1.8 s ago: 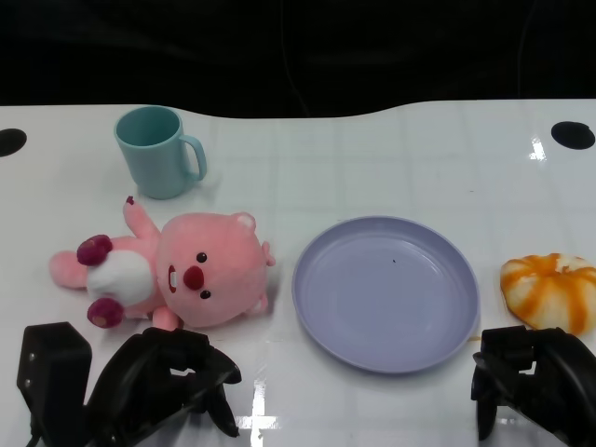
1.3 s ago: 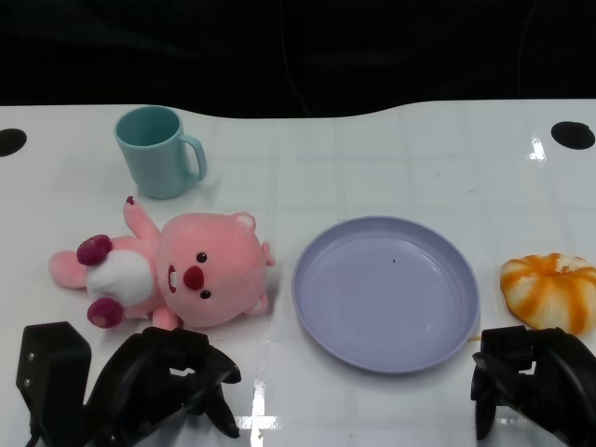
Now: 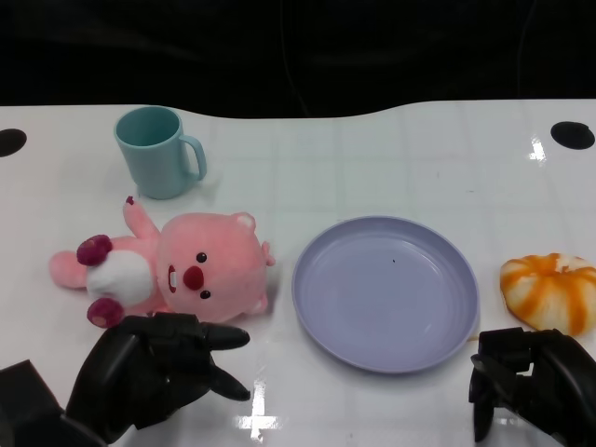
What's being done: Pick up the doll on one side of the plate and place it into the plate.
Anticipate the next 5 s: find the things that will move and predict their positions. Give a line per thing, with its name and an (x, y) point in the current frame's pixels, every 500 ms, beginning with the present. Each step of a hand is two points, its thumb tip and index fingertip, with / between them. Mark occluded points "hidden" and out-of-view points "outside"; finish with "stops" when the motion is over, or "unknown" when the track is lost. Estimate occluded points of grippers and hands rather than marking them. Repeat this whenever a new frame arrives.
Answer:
left robot hand: (248, 397)/(248, 337) (228, 376)/(229, 275) (207, 356)/(210, 234) (184, 340)/(191, 224) (162, 323)/(172, 214) (145, 306)/(155, 205) (146, 299)/(155, 209) (150, 295)/(161, 221) (153, 294)/(164, 230) (156, 294)/(164, 237) (160, 296)/(162, 241)
right robot hand: (479, 440)/(472, 400) (479, 444)/(471, 407) (479, 445)/(471, 412) (480, 445)/(472, 414) stops

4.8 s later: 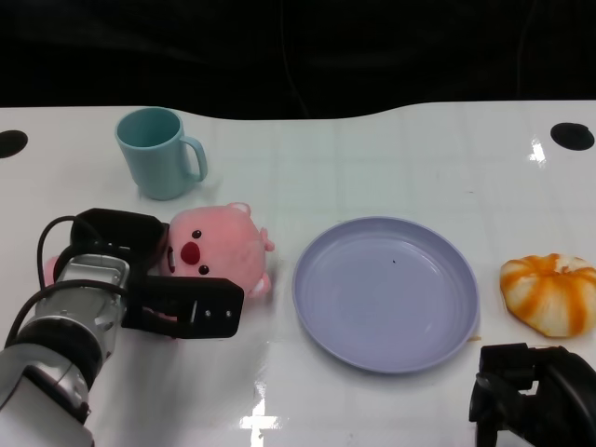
pink plush doll: (170, 261) (170, 263) (156, 233) (199, 207) (270, 205) (327, 224) (362, 247) (378, 260) (382, 265) (386, 271) (386, 271)
left robot hand: (158, 293)/(165, 242) (162, 298)/(157, 238) (149, 274)/(138, 207) (190, 248)/(183, 174) (260, 245)/(258, 170) (311, 261)/(315, 182) (330, 274)/(346, 196) (328, 277)/(359, 192) (312, 273)/(360, 178) (296, 270)/(362, 163) (274, 292)/(322, 224)
right robot hand: (484, 445)/(472, 420) (484, 445)/(470, 414) (475, 445)/(460, 413) (470, 445)/(454, 394) (480, 442)/(467, 380) (490, 435)/(478, 370) (488, 436)/(478, 370) stops

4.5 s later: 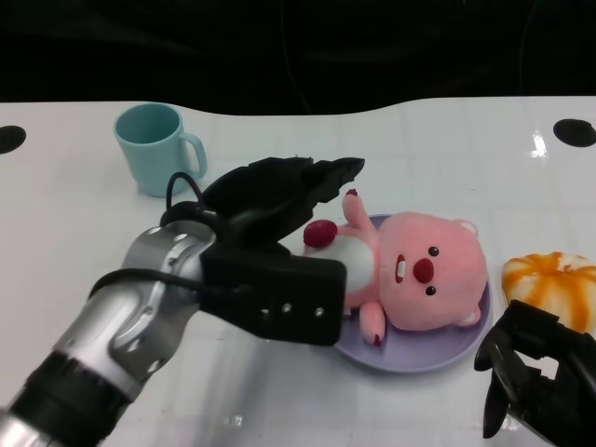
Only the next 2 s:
left robot hand: (296, 270)/(362, 163) (274, 292)/(322, 224) (251, 314)/(281, 285) (232, 389)/(257, 354) (220, 434)/(242, 396)

